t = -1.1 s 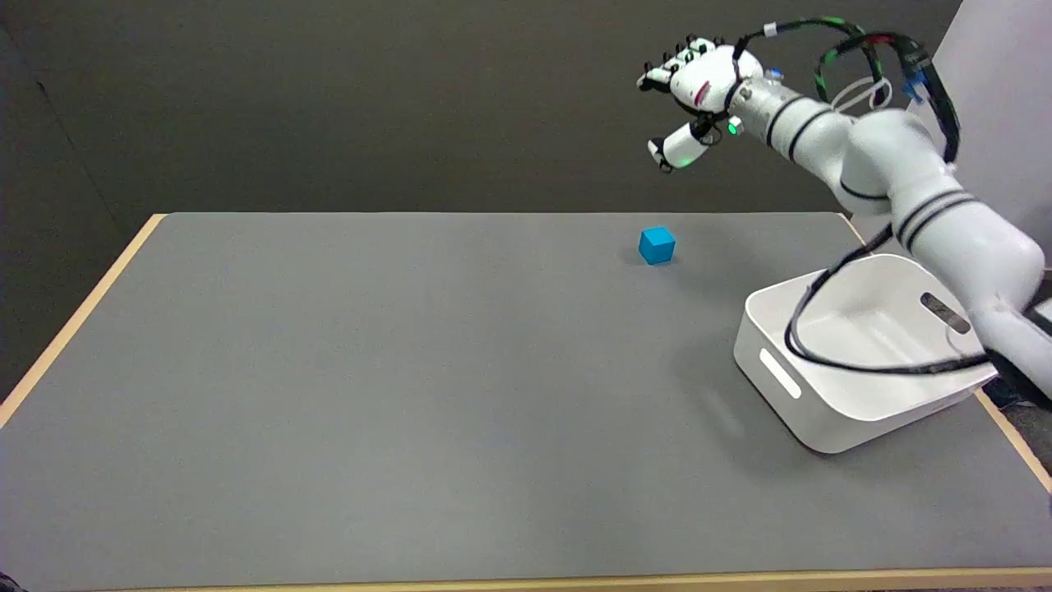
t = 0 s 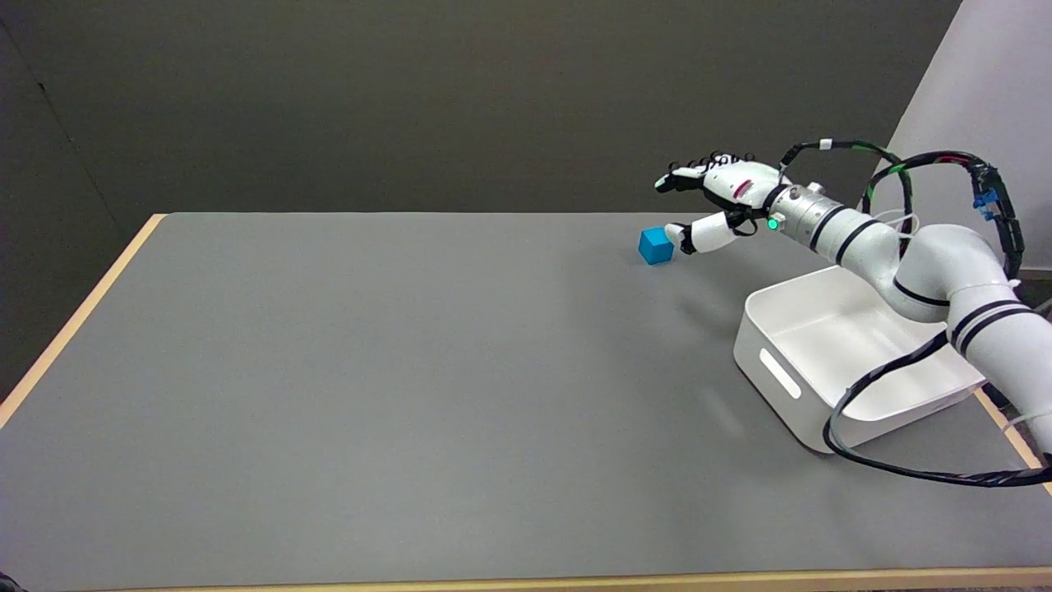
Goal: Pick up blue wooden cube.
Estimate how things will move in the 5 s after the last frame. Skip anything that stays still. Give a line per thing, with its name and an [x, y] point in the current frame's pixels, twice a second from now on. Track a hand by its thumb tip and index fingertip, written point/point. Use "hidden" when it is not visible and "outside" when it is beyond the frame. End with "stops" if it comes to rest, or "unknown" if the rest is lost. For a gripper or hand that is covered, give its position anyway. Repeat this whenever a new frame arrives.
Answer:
white five-fingered robot hand: [667, 229]/[656, 187] [654, 238]/[644, 194] [657, 247]/[646, 196] [653, 255]/[641, 207] [648, 258]/[633, 215] [649, 255]/[633, 224] [649, 261]/[631, 227] [648, 267]/[629, 230] [648, 272]/[631, 233] [648, 276]/[643, 240] [634, 247]/[634, 213]

